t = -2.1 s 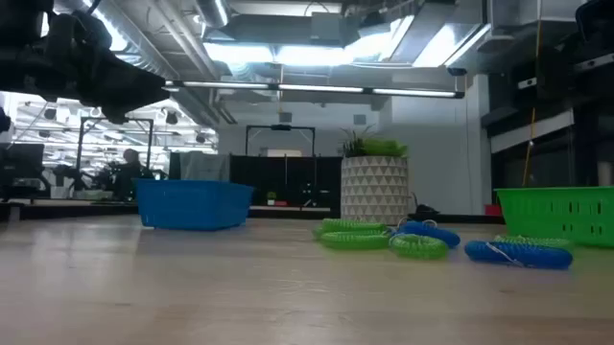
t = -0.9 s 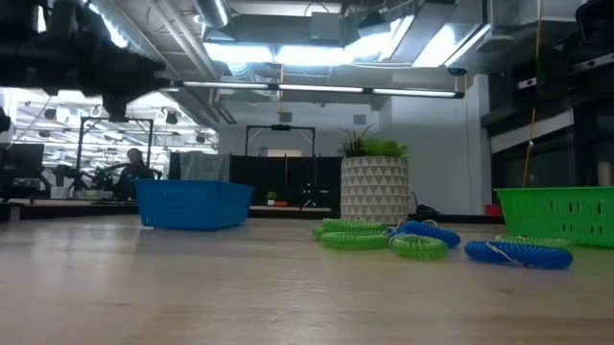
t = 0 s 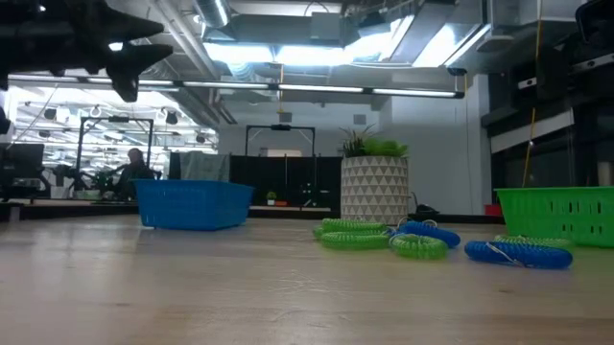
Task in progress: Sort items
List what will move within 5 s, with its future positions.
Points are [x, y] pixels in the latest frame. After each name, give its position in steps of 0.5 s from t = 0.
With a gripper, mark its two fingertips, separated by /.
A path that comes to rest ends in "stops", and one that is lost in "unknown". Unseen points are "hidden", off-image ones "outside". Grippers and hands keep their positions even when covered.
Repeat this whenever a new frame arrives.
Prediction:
green spiral coil bracelet: [353, 226] [353, 226] [353, 226] [353, 226] [353, 226] [353, 226] [354, 223] [353, 224] [353, 224] [364, 136] [351, 60]
robot's left gripper: [176, 47]/[167, 29] [214, 31]/[203, 15] [276, 58]/[267, 50] [315, 121]/[304, 112] [353, 171]/[347, 172] [355, 187]/[352, 188] [347, 222]/[346, 230] [347, 226]/[345, 230] [346, 226]/[346, 227] [358, 126]/[358, 126] [341, 54]/[342, 53]

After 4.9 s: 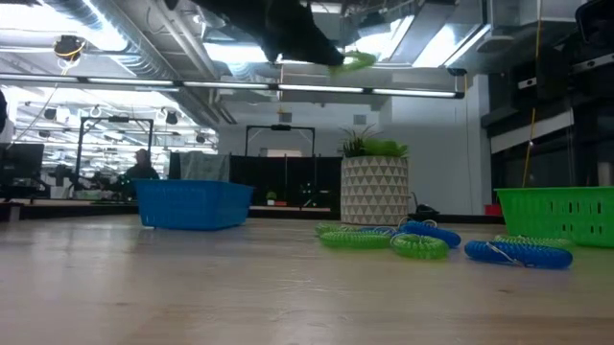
green spiral coil bracelet: [352, 63] [349, 46] [349, 46] [349, 46] [350, 44] [351, 41] [351, 40] [351, 40] [350, 39] [359, 39] [406, 44]
robot's left gripper: [343, 60]/[343, 60] [341, 47]/[342, 46] [340, 48]/[342, 47] [340, 48]/[342, 47] [342, 44]/[344, 43] [344, 41]/[345, 40] [344, 41]/[345, 40] [344, 41]/[345, 40] [343, 41]/[346, 39] [340, 44]/[351, 33] [341, 41]/[351, 30]
robot's right gripper: [606, 29]/[547, 52] outside/[549, 17] outside outside outside/[476, 21] outside/[421, 2] [370, 19]/[365, 49] [353, 23]/[351, 44] [352, 35]/[352, 39] [359, 33]/[359, 37] [412, 35]/[411, 41]

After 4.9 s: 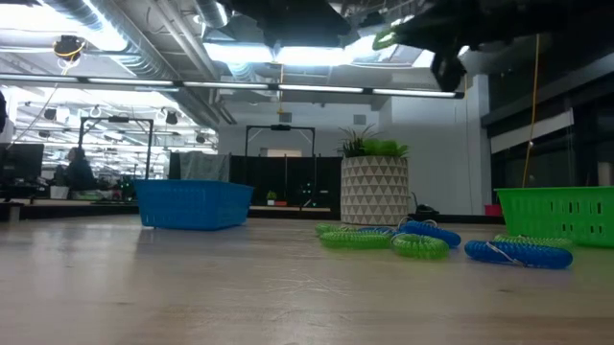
green spiral coil bracelet: [391, 37] [464, 72] [576, 138] [582, 169] [582, 169] [584, 172] hidden hidden hidden hidden hidden
robot's left gripper: [341, 40]/[351, 30] [339, 46]/[349, 36] [339, 46]/[349, 36] [339, 46]/[349, 36] [338, 48]/[348, 38] [337, 49]/[347, 40] [337, 49]/[347, 40] [333, 58]/[342, 50] [335, 64]/[343, 54] [336, 70]/[344, 61] [336, 71]/[343, 61]
robot's right gripper: [398, 32]/[398, 35] [470, 65]/[470, 70] [584, 132]/[585, 137] [585, 164]/[588, 168] [584, 165]/[587, 169] [584, 165]/[587, 169] [582, 161]/[589, 172] [553, 145]/[557, 159] [457, 74]/[457, 95] [431, 145]/[431, 156] [463, 132]/[455, 148]

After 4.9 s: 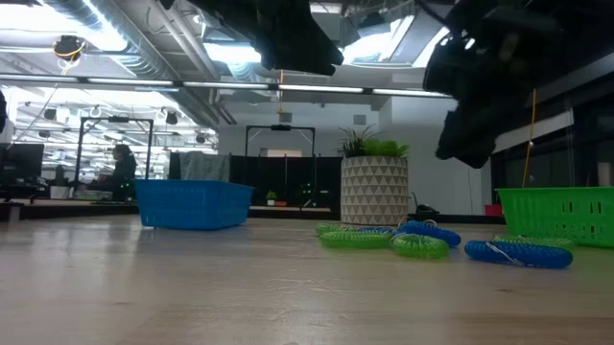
green spiral coil bracelet: [533, 244] [533, 244] [533, 244] [530, 244] [523, 241] [514, 241] [495, 199] [473, 147] [457, 109] [444, 80] [461, 75]
robot's right gripper: [442, 139]/[437, 153] [509, 144]/[496, 160] [507, 175]/[495, 184] [510, 247]/[500, 247] [506, 260]/[498, 259] [488, 247]/[486, 247] [480, 221]/[479, 222] [457, 152]/[457, 153] [438, 74]/[438, 74] [436, 52]/[435, 52] [445, 89]/[445, 90]

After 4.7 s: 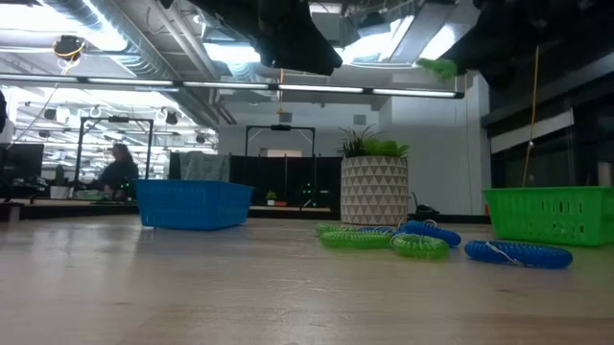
green spiral coil bracelet: [438, 68] [477, 79] [515, 90] [542, 102] [538, 117] [536, 140] [547, 169] [550, 175] hidden hidden hidden
robot's right gripper: [437, 66]/[437, 66] [465, 103]/[465, 104] [502, 80]/[502, 80] [539, 101]/[539, 101] [533, 114]/[533, 114] [532, 134]/[533, 134] [546, 172]/[546, 172] [545, 172]/[545, 172] [542, 171]/[548, 172] [454, 131]/[460, 138] [421, 133]/[426, 140]

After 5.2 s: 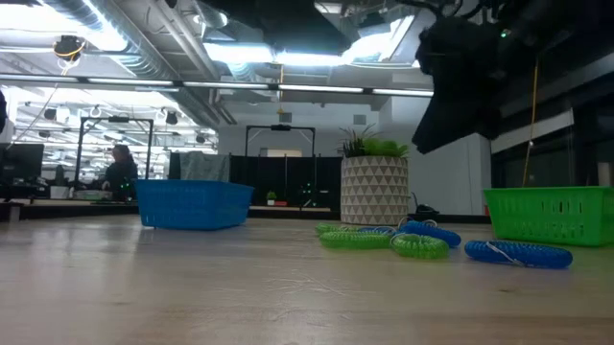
green spiral coil bracelet: [339, 232] [339, 232] [339, 232] [339, 232] [338, 232] [326, 230] [297, 210] [280, 160] [289, 76] [291, 11] hidden
robot's left gripper: [347, 50]/[352, 44] [342, 62]/[345, 54] [330, 131]/[332, 123] [321, 192]/[308, 202] [335, 235]/[321, 245] [306, 251]/[302, 252] [279, 220]/[278, 220] [274, 172]/[274, 172] [292, 49]/[291, 47] outside outside
robot's right gripper: [411, 145]/[416, 151] [402, 156]/[407, 164] [396, 149]/[401, 158] [394, 147]/[398, 155] [416, 147]/[417, 159] [418, 147]/[420, 160] [417, 145]/[418, 158] [400, 126]/[400, 139] [353, 72]/[354, 83] outside outside

